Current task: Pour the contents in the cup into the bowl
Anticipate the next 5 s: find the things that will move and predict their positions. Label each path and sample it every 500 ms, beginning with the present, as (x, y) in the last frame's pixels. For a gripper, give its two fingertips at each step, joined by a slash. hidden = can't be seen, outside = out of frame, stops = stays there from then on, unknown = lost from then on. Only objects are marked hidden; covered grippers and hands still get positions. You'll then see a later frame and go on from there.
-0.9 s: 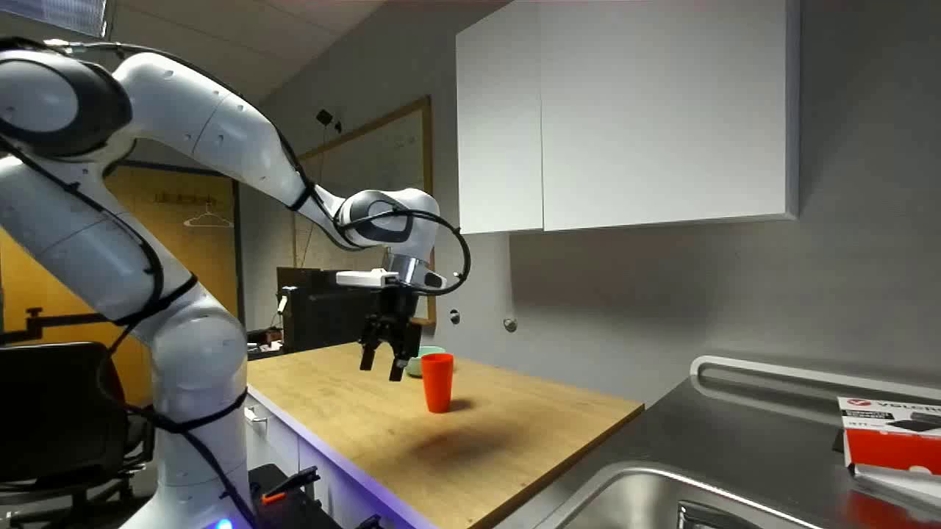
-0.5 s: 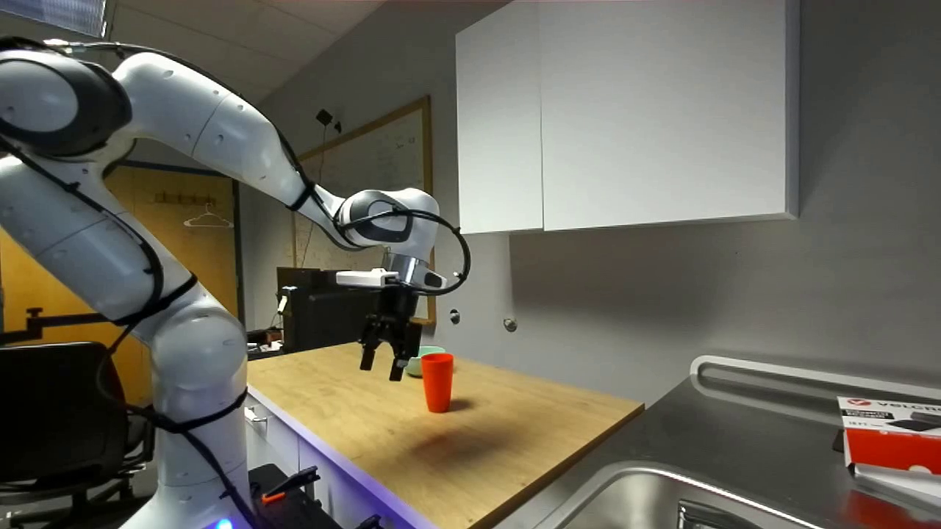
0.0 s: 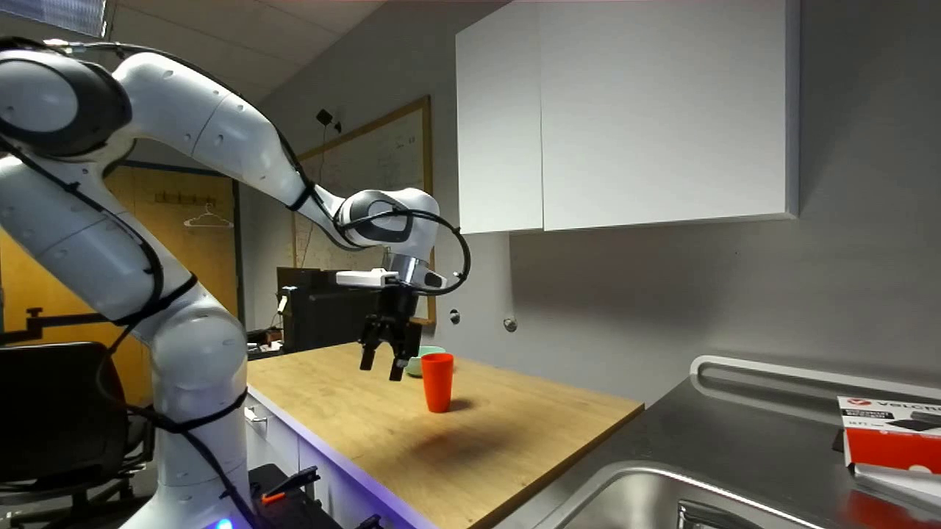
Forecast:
red plastic cup: (437, 382) (437, 382) (437, 382) (437, 382) (437, 382) (437, 382) (438, 383) (435, 379) (428, 363) (423, 346) (423, 345)
gripper: (396, 380)/(367, 371) (394, 382)/(366, 371) (400, 376)/(378, 364) (417, 359)/(401, 349) (431, 354)/(419, 345) (443, 375)/(432, 365) (446, 387)/(441, 382) (440, 378)/(439, 378) (432, 357)/(431, 357) (424, 334)/(423, 335) (422, 330)/(422, 331)

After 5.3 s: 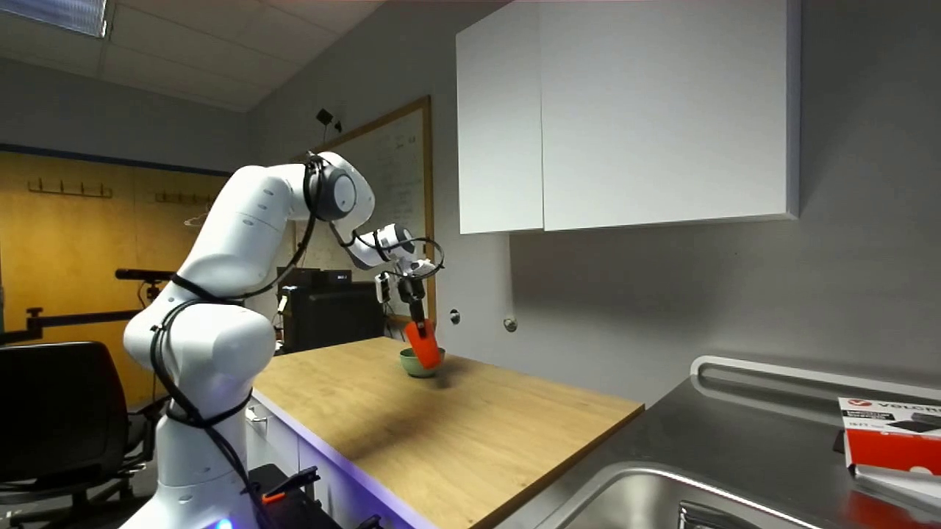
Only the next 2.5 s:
red plastic cup: (423, 344) (429, 338) (429, 331) (431, 325) (433, 319) (435, 313)
gripper: (423, 334)/(423, 335) (426, 327)/(427, 328) (422, 320)/(423, 321) (423, 318)/(424, 319) (425, 310)/(426, 310) (423, 304)/(424, 305)

